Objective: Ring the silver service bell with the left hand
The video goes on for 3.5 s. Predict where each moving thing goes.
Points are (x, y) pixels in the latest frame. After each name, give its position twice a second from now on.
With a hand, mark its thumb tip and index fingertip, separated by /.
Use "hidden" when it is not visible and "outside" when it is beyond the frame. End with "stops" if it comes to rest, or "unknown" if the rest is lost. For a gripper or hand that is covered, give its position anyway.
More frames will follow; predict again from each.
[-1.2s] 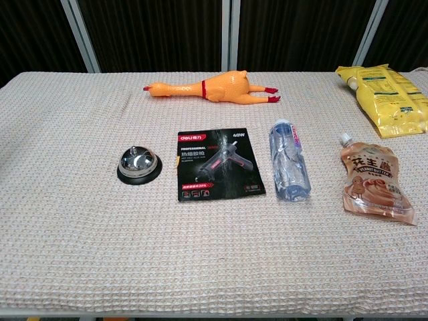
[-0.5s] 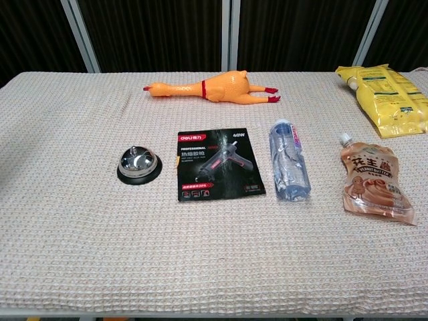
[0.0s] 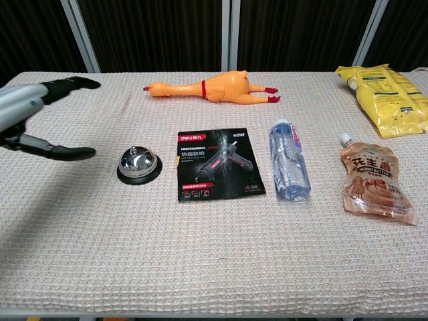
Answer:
left robot hand: (94, 152)/(100, 85) (155, 170)/(156, 112) (163, 183)/(161, 128) (164, 194)/(163, 138) (165, 197)/(165, 140) (168, 198)/(168, 139) (165, 192)/(165, 132) outside

